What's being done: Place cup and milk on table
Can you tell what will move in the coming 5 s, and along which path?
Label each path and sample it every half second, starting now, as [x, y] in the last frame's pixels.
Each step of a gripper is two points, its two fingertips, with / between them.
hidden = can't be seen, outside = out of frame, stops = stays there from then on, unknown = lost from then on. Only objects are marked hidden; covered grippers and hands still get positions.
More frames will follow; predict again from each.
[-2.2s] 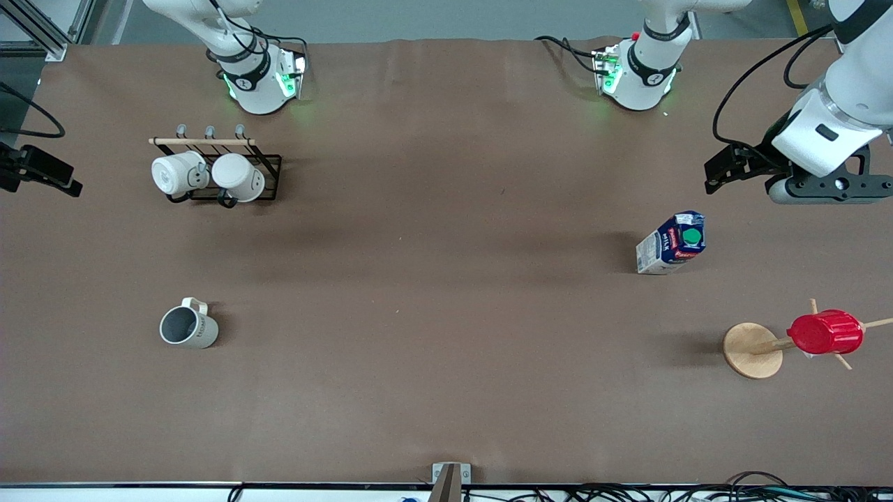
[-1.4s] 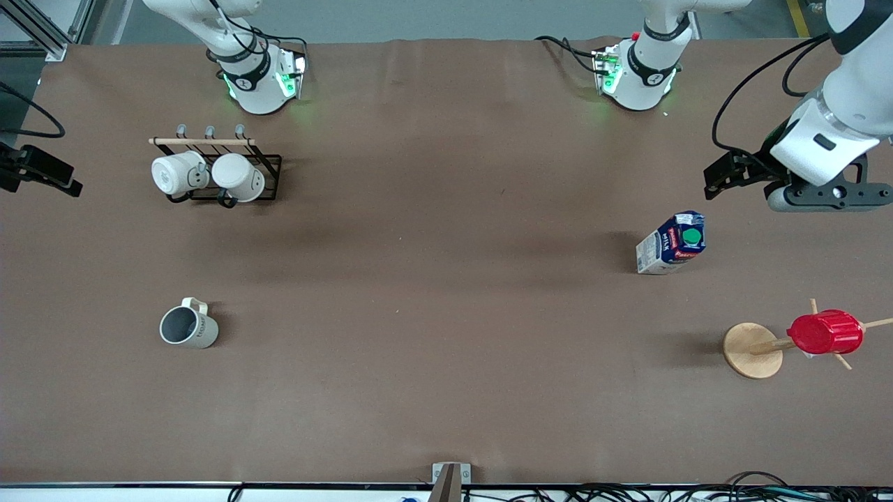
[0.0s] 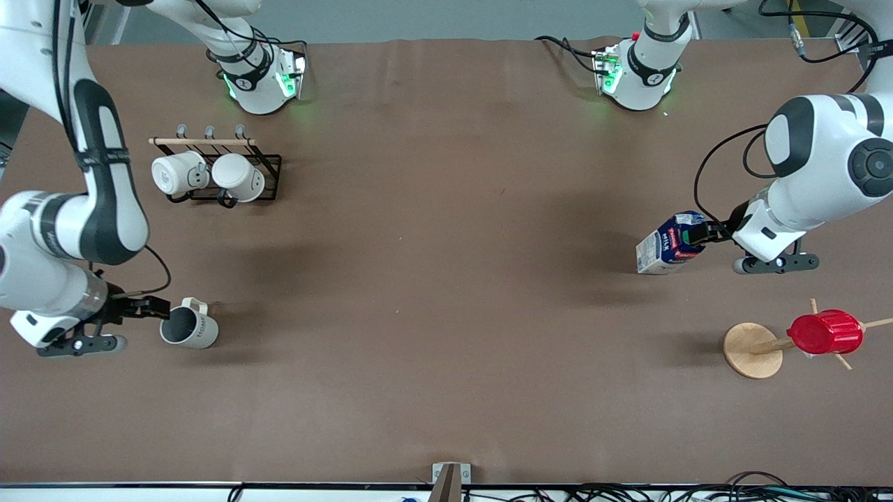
grey mug: [188, 323] [192, 323] [195, 323] [207, 320] [281, 303] [382, 281] [431, 269] [443, 268] stops
blue and white milk carton: [671, 244] [671, 244] [671, 244] [671, 244] [670, 246] [669, 253] [666, 264] [656, 281] [613, 288] [548, 286] hidden
robot's left gripper: [692, 243]/[733, 240] [683, 241]/[723, 239] [672, 238]/[711, 237] [669, 241]/[704, 240] [675, 244]/[690, 244] [681, 250]/[693, 250] [684, 260]/[697, 260] [679, 277]/[693, 278] [639, 296]/[653, 296] [559, 285]/[573, 285] [507, 266]/[519, 266]
robot's right gripper: [122, 319]/[165, 315] [147, 331]/[187, 326] [168, 331]/[184, 330] [180, 325]/[182, 325] [258, 309]/[259, 309] [370, 277]/[371, 278] [416, 268]/[418, 268] [431, 266]/[433, 266] [430, 267]/[438, 269] [407, 271]/[441, 280] [260, 280]/[308, 294]

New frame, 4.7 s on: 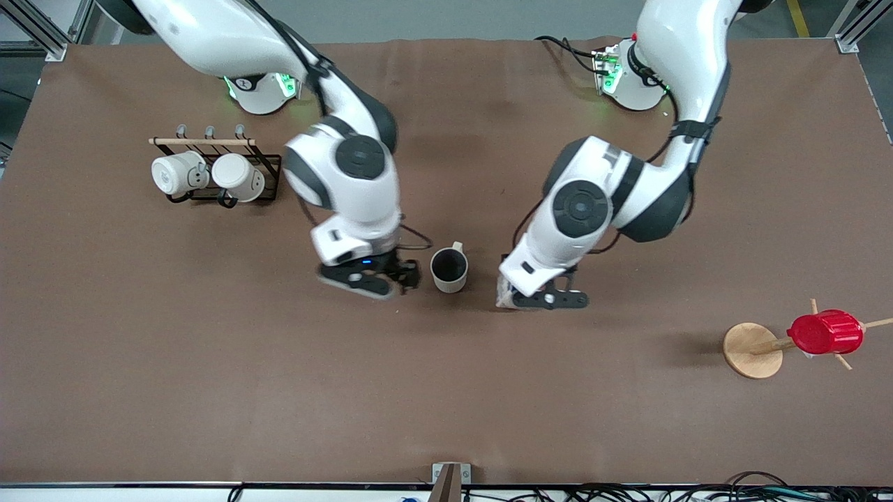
blue and white milk carton: [518, 278] hidden hidden hidden [495, 264] stops
robot's left gripper: [524, 274]/[537, 274] [502, 263]/[513, 263] [497, 260]/[508, 260] [490, 259]/[512, 260] [485, 264]/[529, 264] [546, 280]/[593, 275] [609, 262]/[659, 257] [649, 246]/[701, 246] [659, 244]/[711, 245] [699, 242]/[753, 245] [708, 242]/[762, 244]
robot's right gripper: [362, 278]/[403, 290] [183, 267]/[236, 280] [22, 206]/[83, 210] [9, 190]/[71, 192] [16, 191]/[77, 192] [25, 192]/[86, 192] stops

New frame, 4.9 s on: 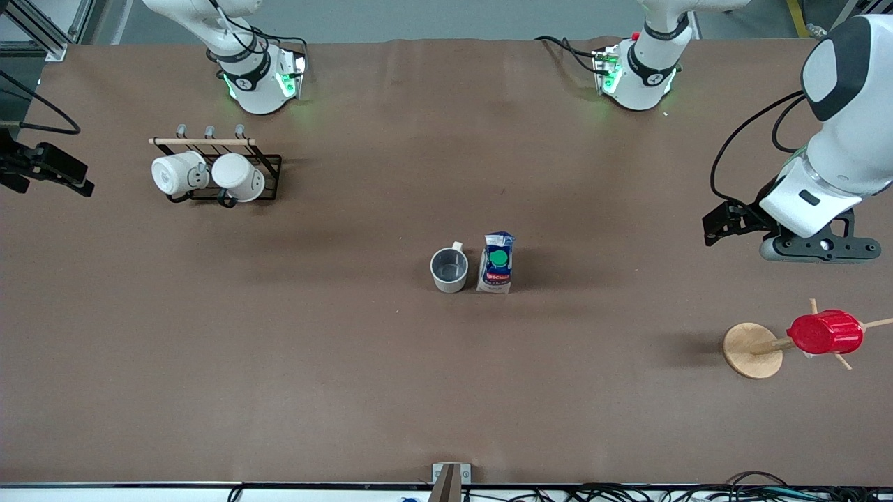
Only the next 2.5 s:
robot's left gripper: [708, 242]/[762, 244] [720, 241]/[776, 243] [733, 225]/[792, 227] [735, 206]/[794, 208] [733, 193]/[792, 195] [730, 198]/[788, 200]

